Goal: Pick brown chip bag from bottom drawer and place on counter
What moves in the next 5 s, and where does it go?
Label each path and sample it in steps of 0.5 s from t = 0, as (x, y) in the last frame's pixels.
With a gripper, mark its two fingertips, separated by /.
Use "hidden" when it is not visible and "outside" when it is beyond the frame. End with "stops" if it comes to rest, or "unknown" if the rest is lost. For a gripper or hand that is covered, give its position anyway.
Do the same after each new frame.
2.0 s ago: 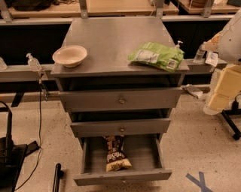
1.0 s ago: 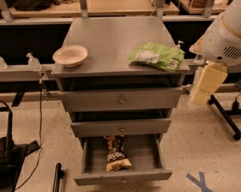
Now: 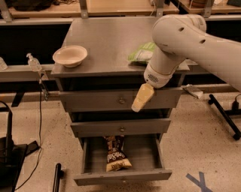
robot gripper with yellow fingers: (134, 109)/(156, 81) (132, 109)/(156, 83) (131, 108)/(156, 84) (129, 113)/(163, 102) (128, 114)/(165, 107) (123, 119)/(157, 116) (117, 124)/(149, 127) (116, 128)/(147, 132) (118, 133)/(149, 135) (116, 141)/(146, 143) (114, 141)/(144, 144)

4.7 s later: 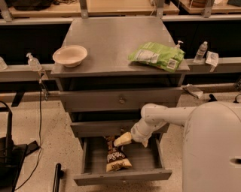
robot gripper with yellow fingers: (115, 144)/(145, 147) (113, 140)/(143, 143) (114, 139)/(140, 144) (117, 140)/(138, 147) (119, 142)/(136, 151) (114, 147)/(128, 155) (111, 148)/(126, 157) (110, 149)/(124, 157) (108, 151)/(123, 157) (110, 153)/(121, 158) (112, 154)/(120, 158)

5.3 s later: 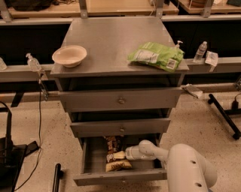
brown chip bag: (116, 153) (117, 152) (117, 152) (117, 152) (118, 152) (125, 153) (134, 152) (141, 153) (142, 155) (146, 160) (147, 166)
robot gripper with yellow fingers: (114, 156)/(119, 159) (117, 153)/(119, 156) (118, 152)/(119, 155) (118, 151)/(120, 154) (119, 150)/(120, 153) (127, 150)/(129, 153) (137, 149)/(139, 152) (145, 150)/(146, 153) (145, 153)/(146, 155) (151, 161)/(152, 163) (152, 170)/(153, 172)

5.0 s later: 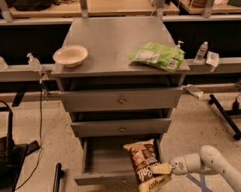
brown chip bag: (147, 166) (145, 166) (141, 166) (144, 160) (150, 148) (156, 132) (158, 111) (155, 91) (148, 75) (135, 61) (124, 45)
robot gripper with yellow fingers: (152, 170)/(153, 172) (151, 172)/(152, 173) (148, 174)/(150, 172) (152, 168)/(153, 166) (159, 155)/(159, 154) (165, 137)/(166, 135) (169, 112)/(169, 111) (163, 90)/(164, 91) (154, 71)/(155, 72) (142, 57)/(143, 58) (130, 41)/(132, 43)

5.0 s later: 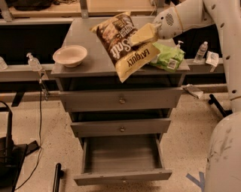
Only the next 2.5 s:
brown chip bag: (124, 45) (129, 35) (136, 30) (128, 30) (113, 24) (108, 39)
robot gripper with yellow fingers: (130, 41)/(132, 43) (133, 33)/(135, 34) (136, 28)/(138, 30) (128, 27)/(129, 30) (111, 21)/(113, 24) (90, 10)/(122, 25)

